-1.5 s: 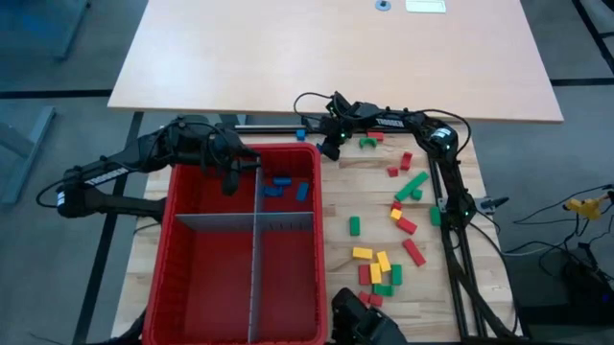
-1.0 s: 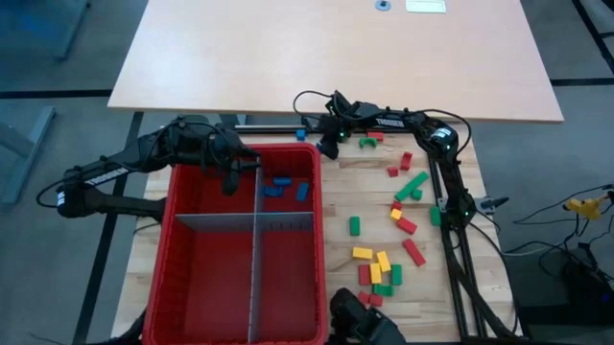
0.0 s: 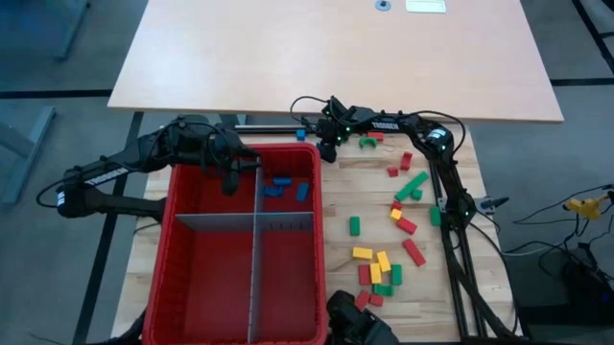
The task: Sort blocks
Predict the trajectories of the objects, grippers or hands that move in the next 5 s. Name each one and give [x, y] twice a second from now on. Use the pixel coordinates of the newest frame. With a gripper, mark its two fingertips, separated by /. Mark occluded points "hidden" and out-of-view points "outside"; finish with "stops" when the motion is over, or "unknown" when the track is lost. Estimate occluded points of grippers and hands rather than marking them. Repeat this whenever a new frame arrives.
right gripper: [307, 134]/[309, 126] [307, 134]/[309, 125] [307, 133]/[309, 125] [307, 133]/[309, 124] [306, 133]/[308, 124] [306, 133]/[308, 124] [322, 143]/[324, 129] [341, 159]/[344, 139] [353, 190]/[360, 169] [361, 209]/[367, 190] [366, 220]/[371, 202]

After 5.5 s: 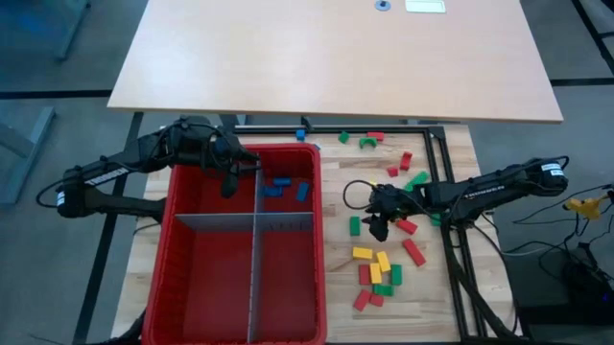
green rectangular block: [354, 226] [354, 226] [354, 226] hidden hidden [360, 209] [347, 211] [319, 230] [298, 252] [302, 262] [302, 262]
right gripper: [362, 220]/[367, 207] [359, 221]/[365, 210] [353, 226]/[363, 214] [353, 227]/[362, 217] [353, 226]/[361, 218] [359, 215]/[364, 203] [346, 218]/[351, 205] [318, 238]/[323, 224] [299, 254]/[303, 239] [311, 235]/[315, 212] [335, 195]/[342, 176]

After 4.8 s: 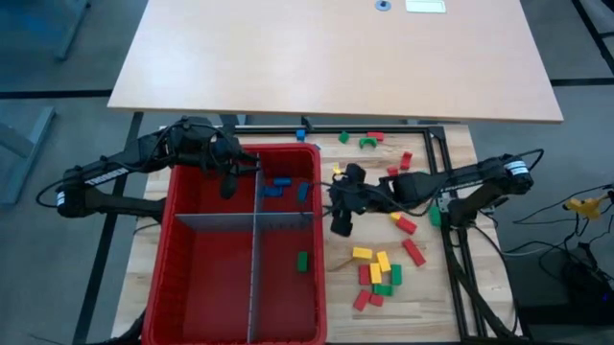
green arch block: [367, 143] [367, 143] [367, 143] hidden hidden [367, 144] [366, 149] [365, 155] [353, 174] [334, 203] [315, 232]
right gripper: [323, 210]/[329, 188] [353, 174]/[363, 158] [365, 151]/[378, 139] [363, 146]/[376, 135] [364, 146]/[373, 136] [365, 148]/[370, 138] [365, 154]/[369, 144] [364, 160]/[368, 150] [353, 180]/[356, 169] [335, 209]/[337, 198] [317, 239]/[318, 226]

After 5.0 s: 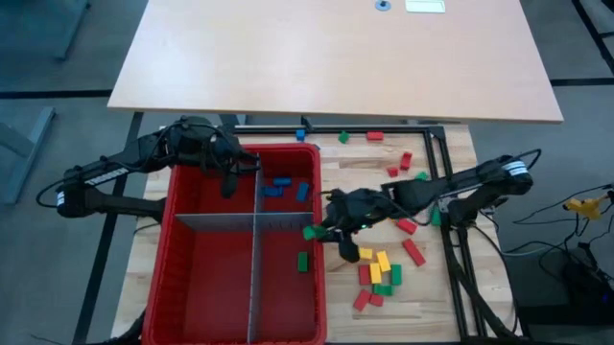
green arch block: [315, 232] [293, 259] [281, 249] stops
right gripper: [317, 239]/[318, 226] [299, 257]/[300, 238] [319, 227]/[319, 203] [323, 176]/[331, 159] [340, 147]/[352, 131] [344, 135]/[356, 121] [342, 136]/[353, 124] [340, 139]/[352, 130] [340, 141]/[351, 133] [340, 142]/[350, 133] [340, 143]/[346, 132]

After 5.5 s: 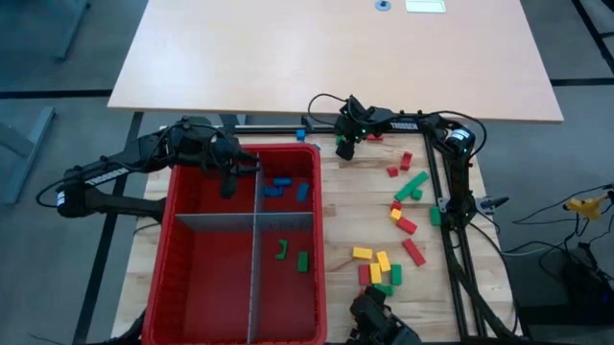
green triangular block: [341, 139] [341, 139] [341, 139] hidden hidden hidden hidden [332, 199] [325, 223] [317, 252] [308, 282]
right gripper: [340, 145]/[342, 131] [340, 145]/[342, 131] [339, 144]/[341, 132] [339, 143]/[341, 133] [339, 143]/[341, 134] [339, 147]/[342, 138] [344, 158]/[347, 149] [335, 196]/[338, 186] [329, 213]/[331, 199] [325, 223]/[327, 205] [321, 233]/[322, 211]

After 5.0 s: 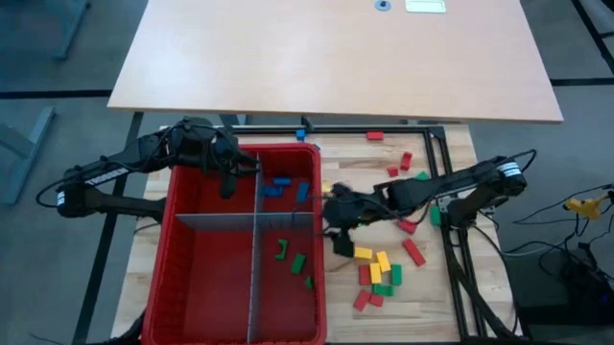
right gripper: [321, 233]/[322, 211] [358, 221]/[362, 201] [377, 211]/[381, 192] [386, 201]/[386, 183] [394, 192]/[391, 175] [399, 190]/[395, 176] [402, 189]/[397, 176] stops

